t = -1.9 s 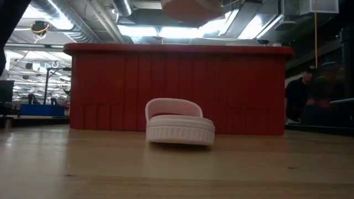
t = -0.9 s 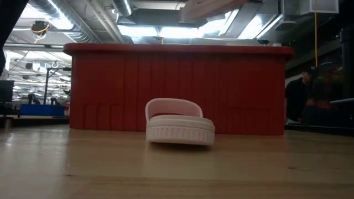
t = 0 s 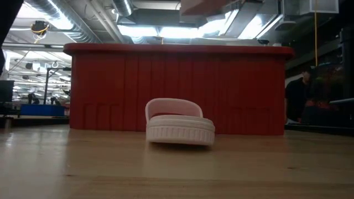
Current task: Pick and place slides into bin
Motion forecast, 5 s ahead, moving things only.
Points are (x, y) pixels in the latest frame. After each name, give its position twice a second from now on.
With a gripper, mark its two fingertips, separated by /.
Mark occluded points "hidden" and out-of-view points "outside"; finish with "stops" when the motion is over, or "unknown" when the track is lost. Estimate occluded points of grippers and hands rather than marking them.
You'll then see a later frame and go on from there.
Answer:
pink slide sandal: (206, 1) (205, 0) (198, 16) (191, 33) (190, 51) hidden hidden hidden hidden hidden hidden
robot's right gripper: outside outside outside (187, 26)/(188, 26) (185, 46)/(185, 46) (190, 64)/(190, 64) (190, 81)/(190, 81) (191, 91)/(191, 91) (190, 96)/(191, 96) (192, 98)/(193, 97) (194, 101)/(195, 100)

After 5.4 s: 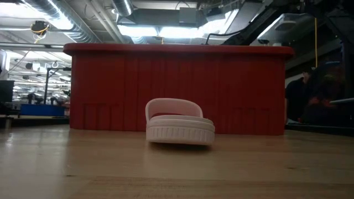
robot's right gripper: (194, 103)/(195, 103) (195, 105)/(196, 104) (195, 104)/(198, 102) (192, 88)/(195, 88) (195, 59)/(195, 59) (188, 9)/(188, 9) (179, 1)/(179, 1) (173, 9)/(173, 9) (185, 7)/(185, 7) (181, 17)/(181, 17) (171, 65)/(172, 65)

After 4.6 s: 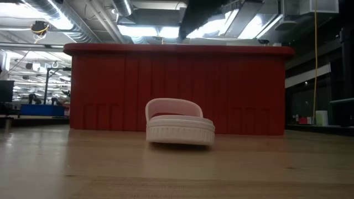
pink slide sandal: (180, 123) (180, 123) (180, 123) (180, 123) (180, 123) (180, 122) (182, 109) (185, 47) (174, 2) (194, 6) (205, 17)
robot's right gripper: (175, 34)/(175, 34) (168, 61)/(169, 62) (164, 80)/(167, 79) (163, 88)/(167, 86) (162, 102)/(166, 98) (165, 105)/(169, 101) (166, 102)/(166, 101) (174, 51)/(174, 51) outside outside (200, 7)/(200, 7)

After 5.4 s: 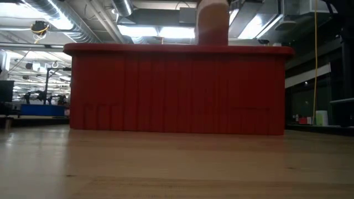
pink slide sandal: (212, 28) (212, 47) hidden hidden hidden hidden hidden hidden hidden hidden hidden
robot's right gripper: (205, 24)/(205, 24) (210, 43)/(210, 43) (211, 68)/(211, 67) (216, 82)/(216, 82) (217, 87)/(217, 87) (218, 96)/(218, 96) (218, 98)/(218, 98) (217, 99)/(217, 98) (217, 101)/(217, 98) (209, 85)/(210, 82) (194, 55)/(194, 55)

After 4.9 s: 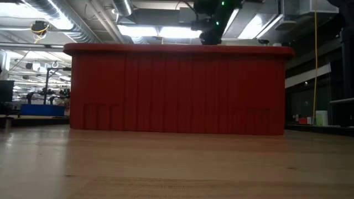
robot's left gripper: outside outside outside outside outside (80, 2)/(80, 2) (87, 17)/(87, 17) (88, 21)/(88, 21) (89, 31)/(89, 31) stops
robot's right gripper: (200, 59)/(201, 59) (171, 33)/(171, 33) outside outside outside outside outside outside (271, 16)/(271, 16) (275, 23)/(275, 24) (276, 23)/(276, 23)

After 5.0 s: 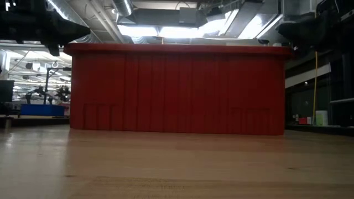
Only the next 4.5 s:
robot's right gripper: (276, 23)/(276, 23) (276, 39)/(276, 39) (276, 41)/(276, 41) (276, 41)/(275, 42) (276, 41)/(275, 42) (276, 41)/(275, 42) (276, 41)/(275, 42) (277, 38)/(276, 39) (276, 41)/(276, 41) (276, 41)/(275, 42)

